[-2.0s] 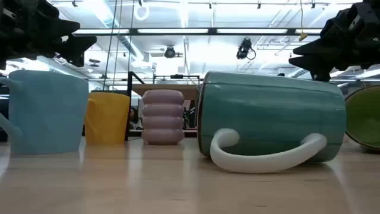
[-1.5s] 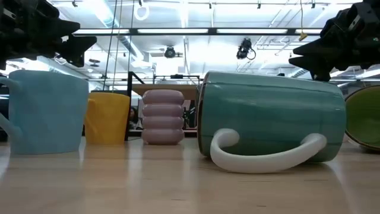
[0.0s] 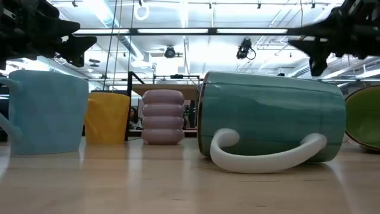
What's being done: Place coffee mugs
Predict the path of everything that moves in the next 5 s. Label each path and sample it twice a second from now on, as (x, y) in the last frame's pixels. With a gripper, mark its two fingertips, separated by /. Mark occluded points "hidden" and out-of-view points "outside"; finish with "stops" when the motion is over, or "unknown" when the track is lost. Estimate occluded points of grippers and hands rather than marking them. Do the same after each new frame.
robot's left gripper: (96, 40)/(80, 27) (96, 40)/(80, 27) (99, 43)/(85, 30) (102, 46)/(92, 35) stops
robot's right gripper: (290, 31)/(286, 41) outside/(296, 8) (287, 8)/(291, 15) (300, 11)/(309, 19) (299, 50)/(310, 55) (301, 82)/(310, 82) (302, 99)/(307, 98) (306, 112)/(309, 111) (309, 115)/(310, 114) (322, 113)/(322, 113) (313, 81)/(313, 81)

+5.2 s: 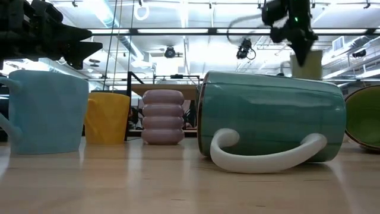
cream mug: (306, 70) (273, 59) (251, 64) (248, 66) (250, 72) stops
robot's left gripper: (102, 46)/(92, 35) (102, 46)/(92, 35) (102, 46)/(92, 35) (102, 46)/(92, 35) (102, 46)/(92, 35) (102, 46)/(92, 35) (102, 46)/(92, 34) (103, 37)/(93, 25) stops
robot's right gripper: (299, 65)/(300, 65) (267, 55)/(267, 55) (248, 63)/(248, 64) (245, 65)/(245, 66) (248, 71)/(248, 72) (244, 71)/(245, 72) (238, 71)/(240, 72) (237, 67)/(239, 68) (226, 42)/(229, 44) (210, 12)/(213, 19) outside

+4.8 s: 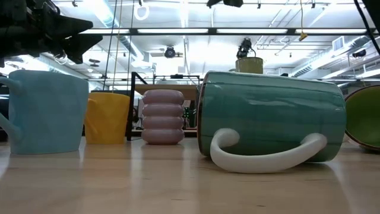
robot's right gripper: outside/(208, 4) outside/(205, 6) (198, 36)/(205, 46) (192, 60)/(200, 69) (196, 80)/(204, 86) (204, 92)/(210, 97) (220, 92)/(222, 94) (261, 91)/(259, 93) (272, 94)/(267, 96) (275, 95)/(265, 98) (274, 94)/(264, 98)

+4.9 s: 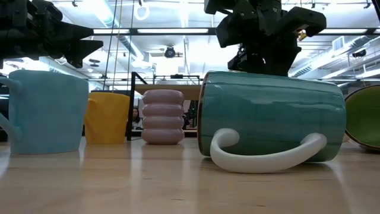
dark green and brown glazed mug: hidden hidden hidden hidden hidden hidden hidden (248, 86) (246, 61) (227, 36) (216, 45)
robot's right gripper: (275, 94)/(264, 98) (273, 91)/(265, 97) (247, 87)/(245, 93) (228, 88)/(234, 94) (213, 87)/(223, 93) (223, 96)/(230, 100) (243, 94)/(244, 96) (250, 76)/(250, 78) (247, 44)/(247, 47) (226, 1)/(226, 5) (213, 33)/(213, 35)

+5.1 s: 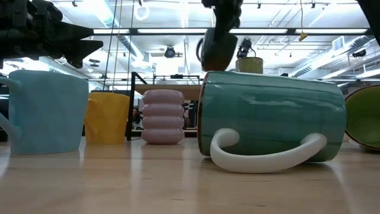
dark green and brown glazed mug: (217, 51) (218, 56) (220, 62) (222, 67) (222, 67) (222, 67) (224, 70) (223, 71) (222, 73) stops
robot's right gripper: (216, 42)/(216, 42) (217, 49)/(218, 49) (219, 55)/(219, 55) (220, 60)/(220, 60) (220, 60)/(220, 60) (219, 59)/(220, 60) (221, 65)/(222, 66) (219, 66)/(219, 66) stops

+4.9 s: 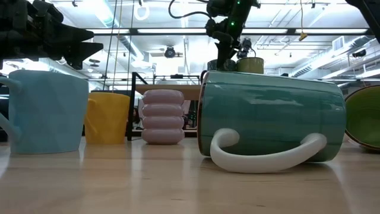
yellow mug: (105, 118) (105, 118) (105, 118) (105, 118) (105, 118) (105, 118) (104, 118) (100, 117) (95, 116) (97, 91) (101, 67)
robot's left gripper: (103, 46)/(94, 35) (103, 46)/(94, 35) (104, 49)/(96, 34) (104, 50)/(96, 35) (104, 40)/(97, 25) (102, 65)/(103, 53) (99, 99)/(103, 93) (94, 113)/(98, 111) (93, 114)/(94, 113) (100, 96)/(100, 95) (125, 37)/(125, 36)
robot's right gripper: (218, 68)/(220, 68) (214, 56)/(217, 57) (201, 25)/(203, 28) (183, 6)/(184, 13) (170, 5)/(172, 12) (165, 7)/(167, 15) (165, 7)/(167, 15) (165, 7)/(167, 15) (165, 7)/(167, 15) (173, 6)/(174, 14) (194, 1)/(194, 9)

